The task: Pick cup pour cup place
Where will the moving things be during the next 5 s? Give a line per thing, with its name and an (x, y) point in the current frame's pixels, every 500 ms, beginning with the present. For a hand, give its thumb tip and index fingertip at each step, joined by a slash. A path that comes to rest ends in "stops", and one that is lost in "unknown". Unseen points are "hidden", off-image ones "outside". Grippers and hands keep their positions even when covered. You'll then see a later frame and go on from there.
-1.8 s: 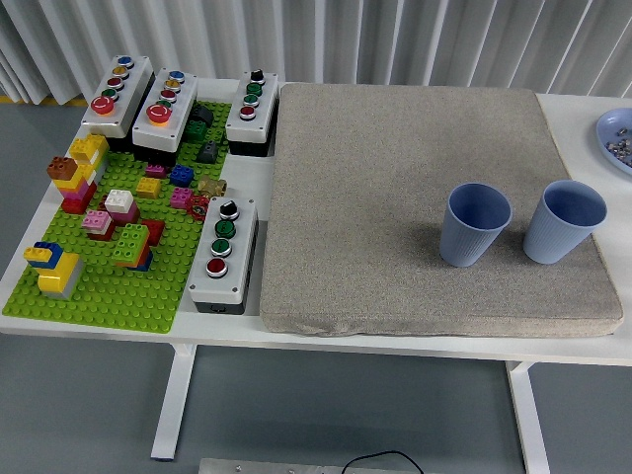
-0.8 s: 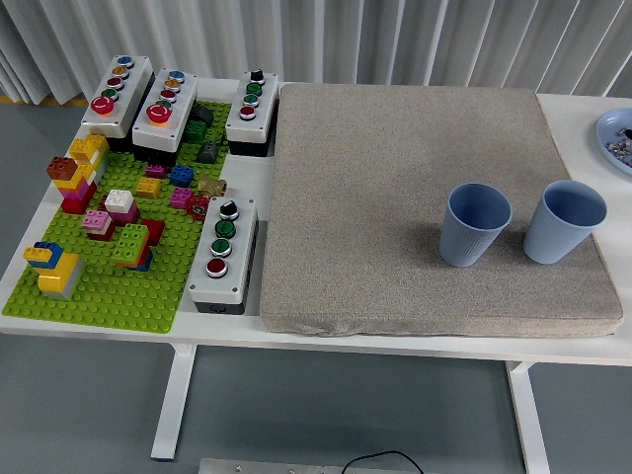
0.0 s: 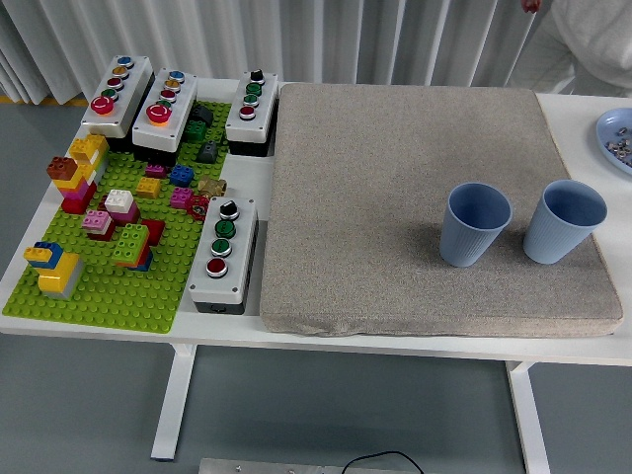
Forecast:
right robot hand: outside (612, 204)/(620, 195) (603, 215)/(618, 195) (604, 228)/(625, 198) (598, 239)/(621, 205) (589, 248)/(613, 210) (578, 243)/(602, 205) (567, 241)/(592, 200) (564, 247)/(590, 206) (560, 251)/(587, 210) (551, 248)/(579, 206)
human hand on the left: outside (511, 56)/(516, 63) (432, 45)/(441, 54) outside outside outside outside outside outside outside outside

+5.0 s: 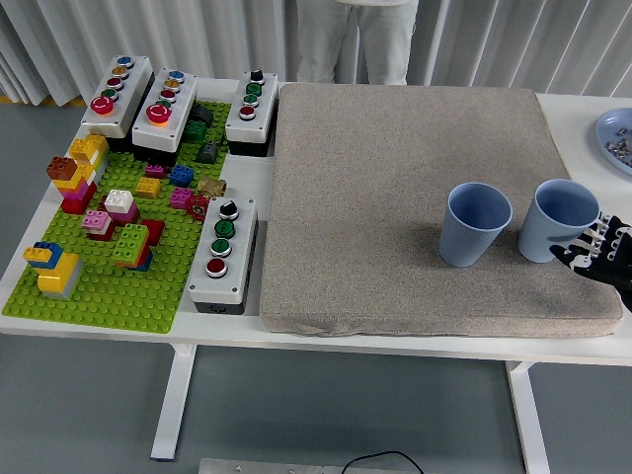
blue ribbed cup: (558, 219) (553, 217) (552, 217) (549, 215) (550, 214) (554, 212) (571, 200) (566, 192) (558, 187) (548, 180) (541, 177)
right robot hand: (551, 248)/(579, 206) (543, 240)/(571, 200) (538, 234)/(567, 197) (532, 229)/(561, 194) (533, 224)/(560, 191) (538, 223)/(564, 189) (552, 212)/(580, 177) (544, 208)/(573, 170) (534, 207)/(564, 163) (526, 207)/(556, 152) (523, 209)/(553, 143)

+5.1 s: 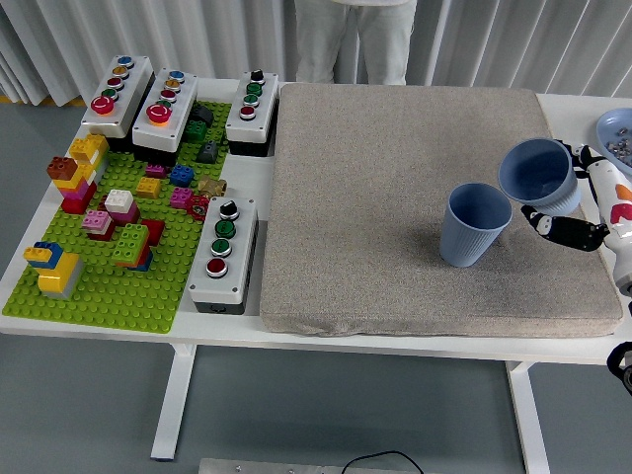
blue ribbed cup: (540, 177) (543, 169) (544, 165) (543, 168) (540, 169) (540, 167) (546, 163) (546, 162) (540, 163) (529, 167) (523, 167)
right robot hand: (522, 209)/(552, 141) (525, 204)/(550, 133) (527, 201)/(548, 129) (527, 204)/(545, 131) (527, 205)/(538, 133) (531, 201)/(536, 130) (539, 196)/(542, 126) (539, 196)/(542, 126) (533, 198)/(536, 126) (521, 201)/(522, 129) (517, 200)/(515, 129)

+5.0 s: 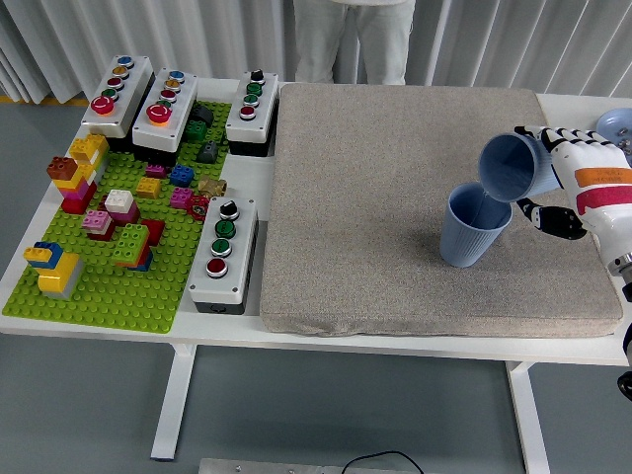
blue ribbed cup: (523, 167) (521, 165) (519, 163) (520, 162) (521, 164) (527, 162) (533, 159) (541, 156) (544, 153) (540, 153) (536, 150)
right robot hand: (517, 200)/(515, 129) (517, 199)/(511, 128) (519, 197)/(510, 125) (521, 195)/(511, 123) (522, 198)/(513, 125) (528, 195)/(518, 123) (534, 191)/(525, 120) (541, 188)/(534, 117) (544, 185)/(539, 115) (540, 186)/(536, 115) (532, 185)/(533, 111)

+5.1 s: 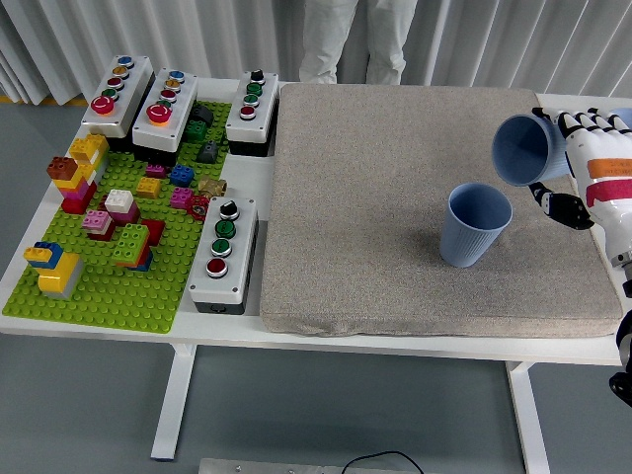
blue ribbed cup: (535, 149) (561, 133) (559, 164) (574, 197) (552, 206) (546, 216) (549, 212) (549, 213) (546, 216) stops
right robot hand: (530, 185)/(532, 111) (541, 167)/(571, 97) (534, 185)/(564, 139) (553, 205)/(582, 176) (531, 216)/(561, 185) (523, 233)/(554, 198) (526, 231)/(557, 195) (525, 231)/(557, 196) (523, 234)/(554, 198) (522, 237)/(554, 198) (522, 240)/(554, 200)

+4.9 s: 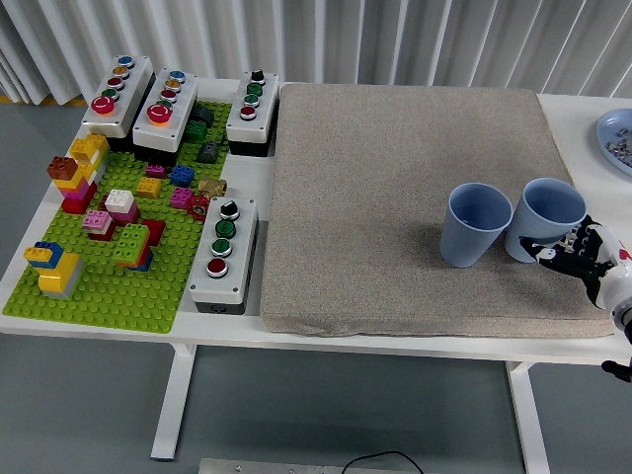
right robot hand: (520, 240)/(553, 200) (526, 241)/(558, 199) (532, 245)/(565, 204) (551, 253)/(585, 209) (591, 234)/(630, 192) outside outside outside outside outside outside

